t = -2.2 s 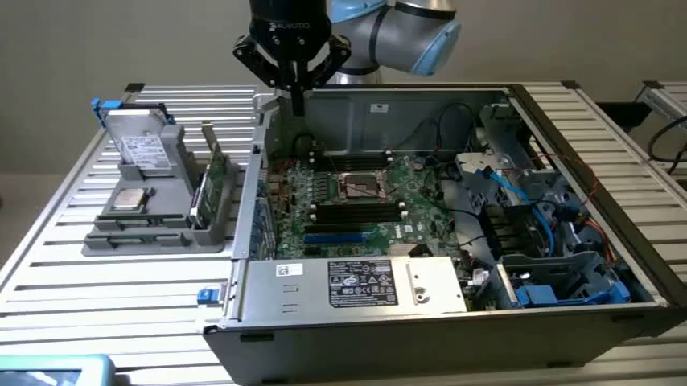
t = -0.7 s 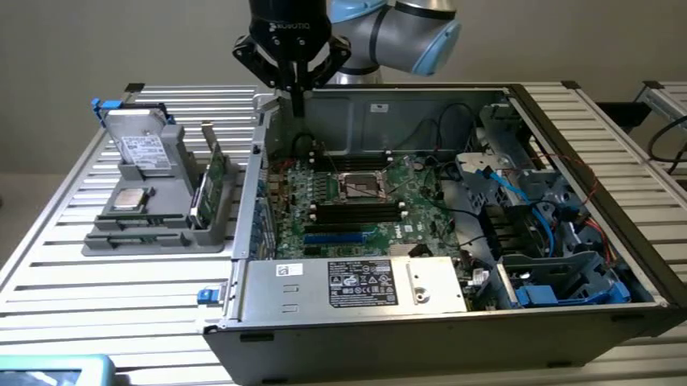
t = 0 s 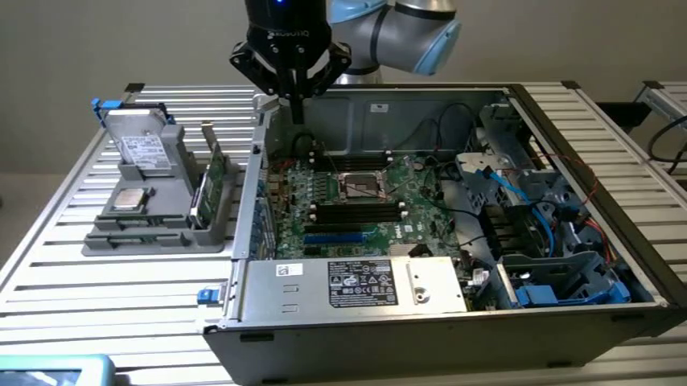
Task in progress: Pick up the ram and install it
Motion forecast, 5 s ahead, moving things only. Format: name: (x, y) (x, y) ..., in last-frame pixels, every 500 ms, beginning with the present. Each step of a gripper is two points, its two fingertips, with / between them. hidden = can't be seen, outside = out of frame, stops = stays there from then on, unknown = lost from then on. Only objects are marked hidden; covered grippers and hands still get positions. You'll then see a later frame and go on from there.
gripper: (299, 120)/(299, 120) (294, 122)/(293, 122) (283, 124)/(282, 124) (271, 126)/(270, 126) (256, 129)/(255, 129) (239, 133)/(239, 133) (222, 138)/(222, 138) (205, 144)/(205, 144) (189, 149)/(188, 149) (174, 153)/(173, 153) (157, 158)/(157, 158)

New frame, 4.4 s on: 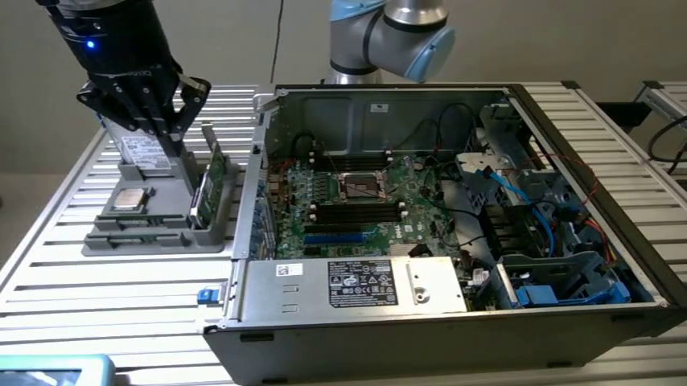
gripper: (177, 153)/(176, 153) (161, 157)/(160, 157) (144, 161)/(144, 161) (129, 165)/(129, 165) (117, 169)/(117, 169) (115, 167)/(115, 167) (114, 164)/(114, 164) stops

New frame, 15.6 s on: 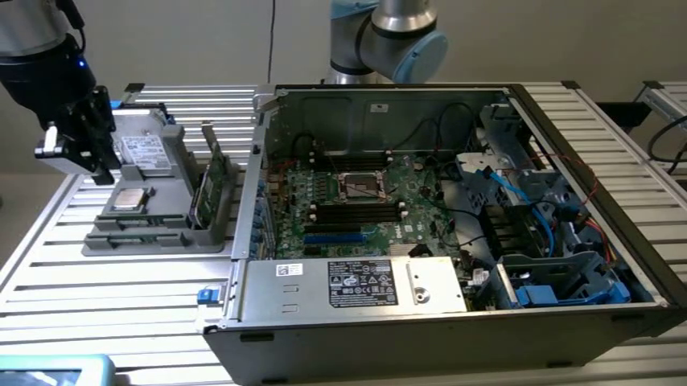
gripper: (113, 169)/(106, 183) (116, 172)/(110, 187) (118, 176)/(112, 191) (120, 181)/(114, 195) (123, 186)/(117, 200) (126, 190)/(120, 205) (128, 195)/(122, 209) (130, 199)/(124, 213) (132, 203)/(126, 217) (132, 206)/(126, 221) (136, 210)/(130, 224)

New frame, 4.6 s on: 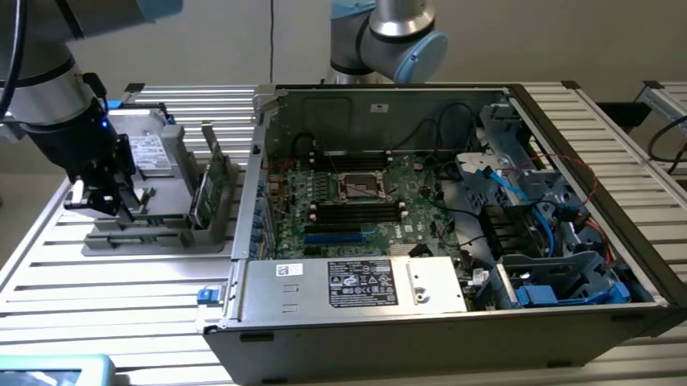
gripper: (133, 207)/(127, 222) (136, 210)/(131, 225) (138, 215)/(133, 230) (140, 220)/(134, 235) (142, 224)/(136, 239) (144, 226)/(139, 240) (145, 227)/(140, 242) (147, 228)/(141, 243) (147, 231)/(143, 244) (145, 235)/(144, 238) (140, 227)/(139, 229)

